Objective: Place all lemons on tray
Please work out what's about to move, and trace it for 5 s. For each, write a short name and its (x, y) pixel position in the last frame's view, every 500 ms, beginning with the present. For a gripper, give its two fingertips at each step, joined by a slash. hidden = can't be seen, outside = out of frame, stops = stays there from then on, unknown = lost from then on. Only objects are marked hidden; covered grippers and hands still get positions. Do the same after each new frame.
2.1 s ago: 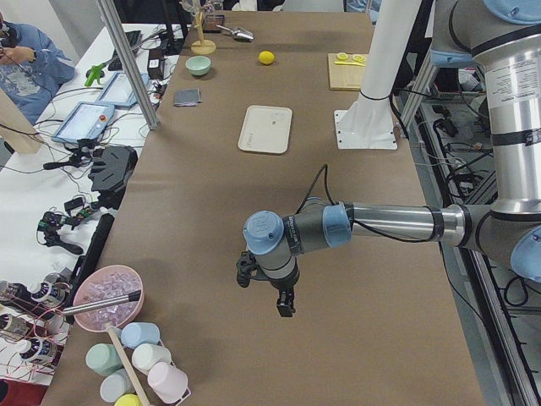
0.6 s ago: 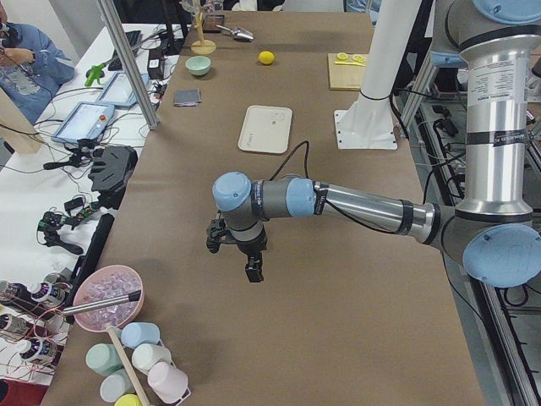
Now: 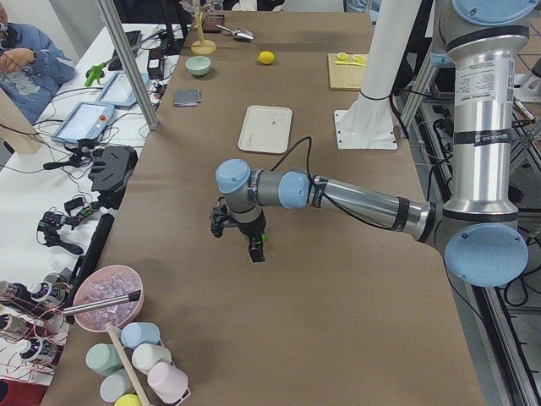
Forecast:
yellow lemon: (266, 58) (266, 58) (266, 58) (266, 58) (266, 58) (266, 58) (266, 58) (266, 57) (263, 52) (260, 47) hidden
green lime: (256, 237) (256, 237) (256, 237) (256, 237) (256, 237) (256, 237) (256, 234) (257, 225) (252, 193) (248, 164) (253, 150)
robot's left gripper: (261, 260)/(262, 235) (260, 245)/(259, 221) (260, 242)/(258, 220) (262, 245)/(260, 224) (262, 248)/(259, 226) (259, 247)/(256, 227) (256, 242)/(255, 229) (256, 233)/(255, 222) (256, 208)/(255, 197) (248, 168)/(247, 159) (254, 148)/(252, 140)
robot's right gripper: (274, 5)/outside (266, 15)/(268, 9) (264, 33)/(265, 26) (265, 46)/(266, 39) (267, 53)/(267, 45) (266, 58)/(267, 49) (267, 60)/(267, 52) (266, 61)/(266, 54) (267, 59)/(267, 54) (260, 52)/(260, 47) (253, 78)/(254, 72)

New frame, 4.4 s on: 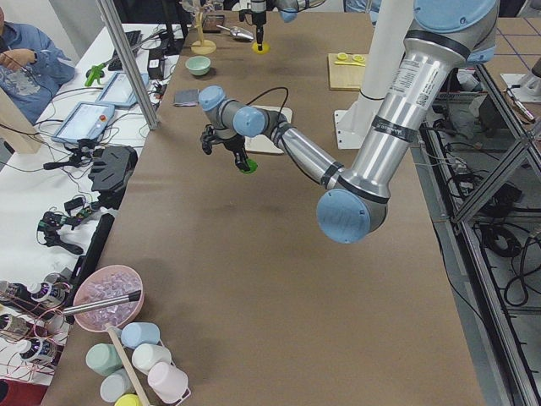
yellow lemon: (260, 47) hidden hidden hidden (265, 113) stops
green lime: (248, 166) (252, 152) (257, 139) (262, 132) (266, 133) stops
robot's left gripper: (248, 173)/(247, 164) (253, 150)/(252, 142) (257, 139)/(254, 132) (265, 134)/(262, 127) (269, 133)/(265, 126) (268, 134)/(261, 121) (255, 142)/(249, 127) (235, 175)/(233, 157) (228, 228)/(230, 206) (249, 265)/(254, 238) (267, 271)/(270, 242)
robot's right gripper: (261, 50)/(262, 46) (253, 72)/(254, 67) (258, 103)/(258, 97) (265, 115)/(266, 109) (265, 115)/(266, 108) (252, 95)/(255, 88) (239, 45)/(244, 41) (249, 13)/(250, 5) (266, 6)/outside stops

